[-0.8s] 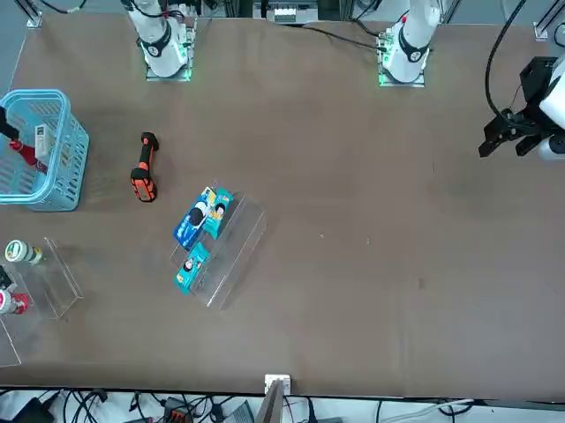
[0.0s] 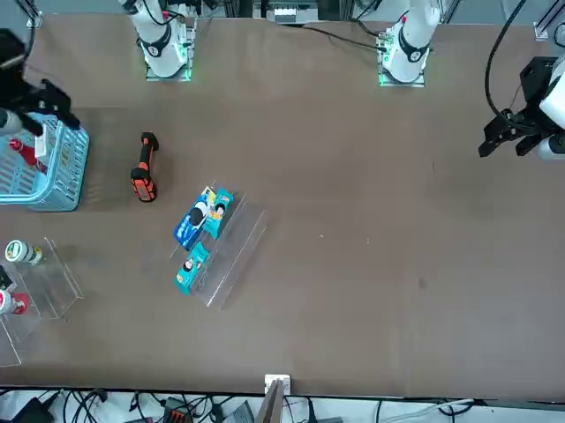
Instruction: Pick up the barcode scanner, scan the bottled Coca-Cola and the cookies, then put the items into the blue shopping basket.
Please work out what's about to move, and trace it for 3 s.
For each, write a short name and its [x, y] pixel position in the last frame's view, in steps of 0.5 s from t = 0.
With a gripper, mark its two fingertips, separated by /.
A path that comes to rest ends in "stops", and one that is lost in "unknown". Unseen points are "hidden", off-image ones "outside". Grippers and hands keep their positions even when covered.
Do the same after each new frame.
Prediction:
left gripper: [78, 126]/[41, 132] [74, 122]/[37, 125] [75, 121]/[38, 120] [80, 121]/[43, 119] [82, 128]/[45, 125] [79, 143]/[42, 139] [78, 150]/[41, 146]

